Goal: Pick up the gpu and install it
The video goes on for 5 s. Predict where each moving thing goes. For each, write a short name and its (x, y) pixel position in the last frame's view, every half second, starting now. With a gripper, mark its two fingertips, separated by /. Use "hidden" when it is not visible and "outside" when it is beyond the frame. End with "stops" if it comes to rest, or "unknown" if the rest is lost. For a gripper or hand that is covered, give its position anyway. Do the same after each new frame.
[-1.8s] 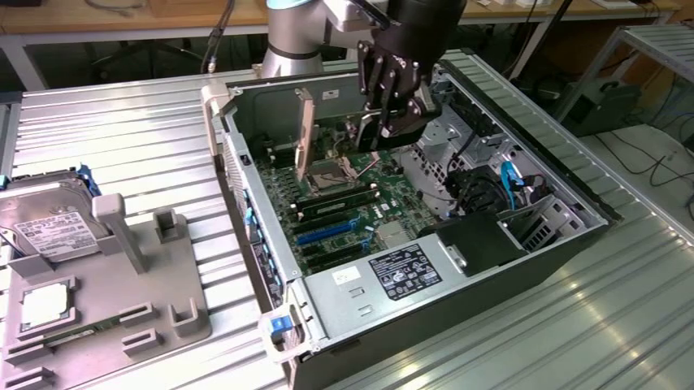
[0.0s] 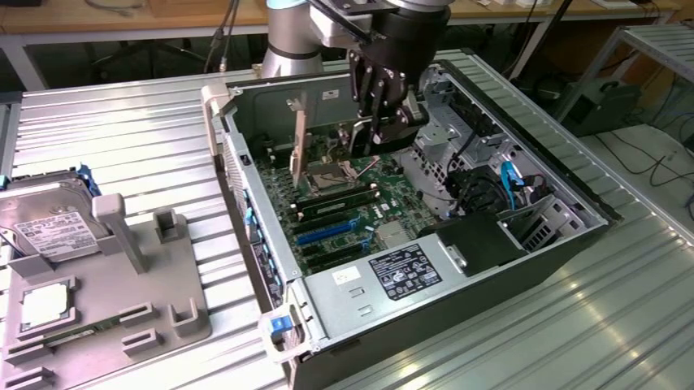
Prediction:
graphics card with metal bracket: (354, 144) (352, 147) (349, 154) (344, 161) (343, 164) (340, 168) (338, 172) (337, 174) (336, 177) stops
gripper: (365, 141)/(372, 152) (364, 145)/(370, 155) (359, 152)/(365, 162) (356, 156)/(362, 166) (354, 159)/(360, 169) (353, 162)/(359, 172) (349, 166)/(355, 176) (349, 168)/(355, 178) (347, 170)/(353, 180) stops

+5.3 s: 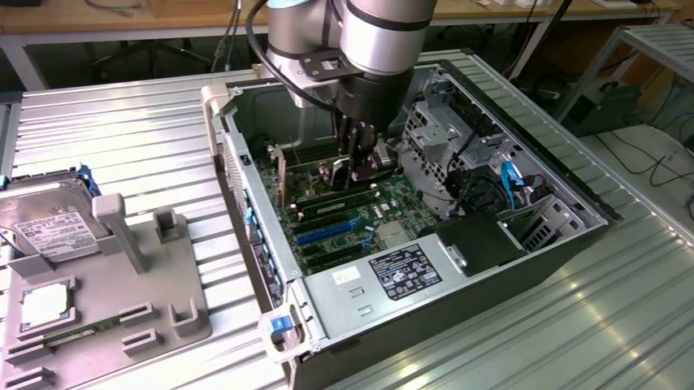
graphics card with metal bracket: (335, 182) (334, 185) (333, 189) (332, 193) (331, 195) (331, 197) (330, 201) (329, 206) (328, 211) stops
gripper: (346, 175)/(352, 185) (344, 178)/(350, 188) (344, 180)/(350, 191) (343, 184)/(348, 194) (343, 187)/(348, 197) (344, 191)/(349, 201) (343, 193)/(348, 203) (340, 202)/(345, 212) stops

